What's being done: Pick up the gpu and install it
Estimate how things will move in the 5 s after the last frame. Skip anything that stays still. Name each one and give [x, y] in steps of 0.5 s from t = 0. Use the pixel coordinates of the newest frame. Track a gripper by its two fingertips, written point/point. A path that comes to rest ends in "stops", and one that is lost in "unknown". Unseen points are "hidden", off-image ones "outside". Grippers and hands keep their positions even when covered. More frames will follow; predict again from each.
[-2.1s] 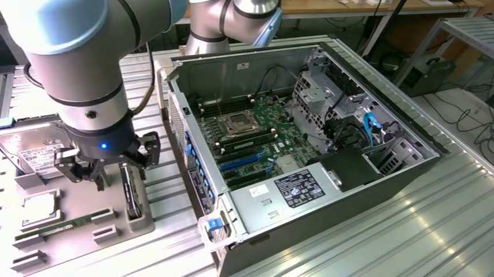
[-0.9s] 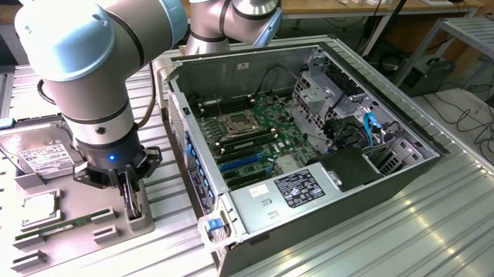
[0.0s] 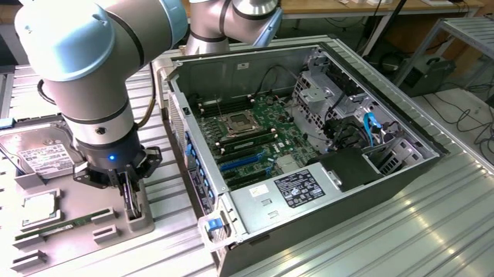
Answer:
graphics card: [130, 189] [129, 188] [128, 186] [127, 184] [126, 182] [125, 179] [124, 177] [123, 174] [121, 172] [120, 169] [119, 166]
gripper: [136, 189]/[125, 192] [135, 188]/[125, 191] [134, 186]/[124, 188] [134, 183]/[123, 186] [133, 181]/[122, 184] [132, 178]/[121, 181] [131, 175]/[120, 178] [130, 173]/[118, 175] [129, 169]/[117, 172] [128, 166]/[116, 169] [127, 163]/[115, 166]

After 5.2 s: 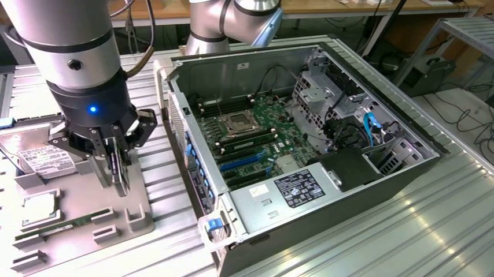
graphics card: [119, 165] [117, 162] [116, 159] [115, 155] [113, 151] [112, 147] [111, 143] [110, 139] [108, 134] [105, 126] [103, 120]
gripper: [127, 162]/[115, 165] [126, 159]/[113, 162] [125, 155]/[112, 158] [124, 152]/[111, 155] [123, 148]/[109, 151] [121, 144]/[108, 147] [120, 141]/[107, 144] [119, 139]/[106, 142] [118, 134]/[103, 137] [115, 127]/[100, 129] [113, 122]/[98, 124]

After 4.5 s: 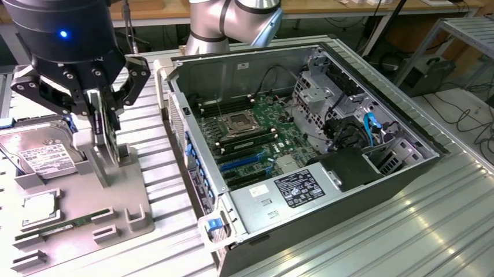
graphics card: [105, 126] [103, 120] [100, 114] [98, 109] [97, 104] [95, 101] [97, 100] [99, 100] [102, 99] [104, 98] [107, 98]
gripper: [115, 127]/[100, 129] [113, 122]/[98, 124] [111, 116]/[96, 118] [109, 110]/[93, 113] [107, 105]/[91, 107] [107, 104]/[91, 107] [109, 104]/[93, 106] [112, 103]/[96, 106] [115, 103]/[99, 105] [117, 102]/[101, 105] [119, 102]/[104, 105]

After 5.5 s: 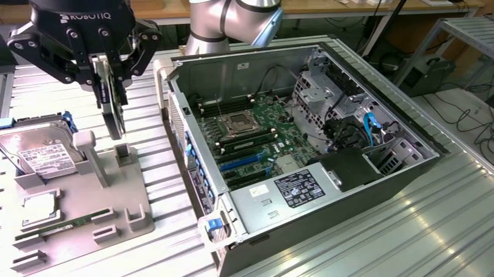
graphics card: [110, 97] [112, 97] [115, 96] [119, 95] [121, 95] [124, 95] [126, 94] [128, 94] [130, 93] [131, 93] [134, 93]
gripper: [121, 102]/[106, 104] [124, 101]/[108, 104] [127, 101]/[112, 103] [130, 100]/[115, 103] [132, 100]/[117, 102] [134, 100]/[119, 102] [136, 99]/[121, 102] [138, 99]/[123, 101] [139, 99]/[124, 101] stops

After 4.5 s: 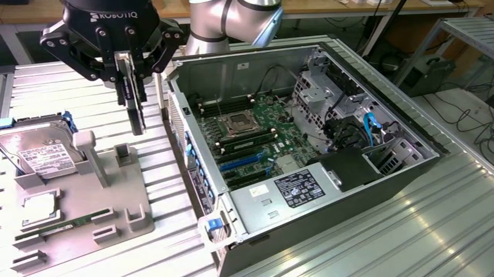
graphics card: [131, 93] [134, 93] [136, 92] [138, 92] [139, 92] [141, 92] [145, 91] [148, 90] [152, 90] [156, 89] [161, 88]
gripper: [141, 99]/[126, 101] [143, 98]/[128, 101] [144, 98]/[129, 100] [146, 98]/[131, 100] [148, 97]/[133, 100] [149, 97]/[135, 99] [152, 97]/[137, 99] [154, 96]/[140, 99] [159, 96]/[145, 98] [164, 95]/[150, 97] [167, 94]/[153, 96]

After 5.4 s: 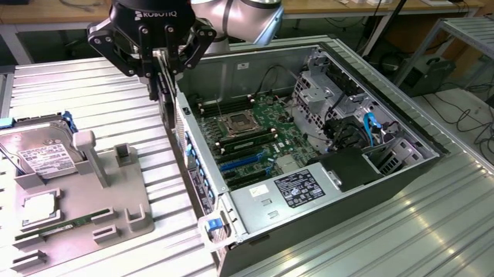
graphics card: [165, 88] [169, 88] [173, 87] [176, 87] [181, 86] [184, 86] [188, 85] [191, 85] [196, 84] [201, 84] [206, 83]
gripper: [170, 94]/[157, 96] [174, 93]/[161, 95] [177, 93]/[164, 95] [181, 92]/[167, 94] [185, 92]/[171, 94] [187, 91]/[174, 93] [190, 91]/[177, 93] [193, 91]/[180, 93] [197, 90]/[184, 92] [201, 90]/[188, 92] [206, 89]/[193, 91]

